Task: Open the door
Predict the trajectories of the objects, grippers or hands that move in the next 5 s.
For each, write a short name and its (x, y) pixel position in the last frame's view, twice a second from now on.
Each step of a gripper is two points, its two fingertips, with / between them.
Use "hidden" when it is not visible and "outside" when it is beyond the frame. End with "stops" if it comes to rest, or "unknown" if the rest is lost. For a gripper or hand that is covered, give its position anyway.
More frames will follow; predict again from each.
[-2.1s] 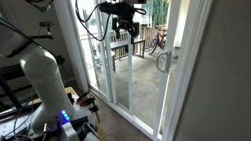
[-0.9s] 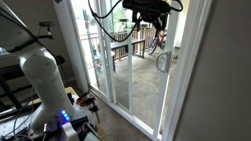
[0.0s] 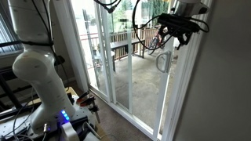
gripper: (177, 49)/(163, 43) (178, 50)/(164, 43) (174, 53)/(161, 47) (172, 55)/(160, 49) (171, 57)/(159, 52) (171, 61)/(158, 56) (168, 67)/(156, 65) (165, 63)/(153, 61) (166, 56)/(154, 53) (169, 53)/(157, 51) (171, 54)/(159, 51)

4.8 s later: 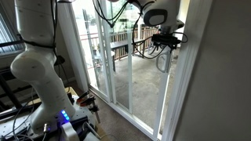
gripper: (170, 53)/(158, 50) (171, 56)/(159, 53) (170, 57)/(159, 54) (170, 58)/(158, 55) (169, 57)/(157, 54) (169, 56)/(157, 53) (169, 56)/(157, 53) (169, 56)/(156, 55) (168, 57)/(156, 56) stops

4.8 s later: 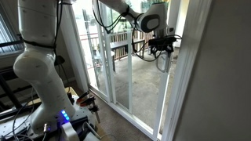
gripper: (168, 57)/(156, 58) (168, 57)/(156, 58) (168, 57)/(156, 60) (169, 57)/(156, 60) (167, 59)/(154, 61) (164, 61)/(151, 62) (164, 61)/(151, 62) (167, 54)/(155, 57) (168, 52)/(156, 55) (167, 51)/(155, 53) (168, 54)/(156, 55)

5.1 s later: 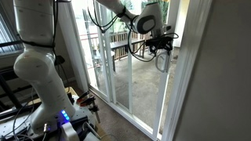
white-framed sliding glass door: (136, 56) (135, 56) (135, 56) (135, 56) (134, 56) (133, 56) (132, 55) (131, 55) stops
gripper: (168, 55)/(156, 56) (168, 55)/(156, 56) (168, 54)/(156, 56) (168, 54)/(156, 56) (167, 53)/(156, 56) (166, 53)/(154, 55) (164, 52)/(152, 55) (162, 52)/(151, 55) (160, 52)/(149, 54) stops

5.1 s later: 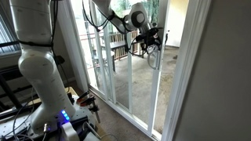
white-framed sliding glass door: (129, 54) (128, 54) (128, 54) (127, 54) (127, 54) (126, 54) (126, 54) (126, 54) (126, 54) (125, 53) (123, 53)
gripper: (159, 51)/(149, 54) (158, 51)/(148, 52) (157, 51)/(147, 52) (157, 50)/(147, 52) (157, 50)/(146, 52) (156, 50)/(146, 52) (155, 50)/(145, 52) (156, 51)/(147, 54) (156, 51)/(147, 54) (155, 51)/(146, 54) (152, 51)/(143, 54)

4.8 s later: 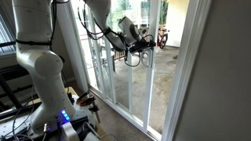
white-framed sliding glass door: (124, 53) (122, 53) (120, 52) (119, 51) (116, 51) (112, 50) (107, 48) (101, 47) (98, 46) stops
gripper: (154, 51)/(145, 54) (150, 50)/(142, 53) (148, 50)/(140, 53) (146, 50)/(138, 53) (143, 49)/(135, 51) (136, 48)/(128, 49) (127, 47)/(120, 47) (118, 45)/(111, 45) (115, 44)/(108, 45) stops

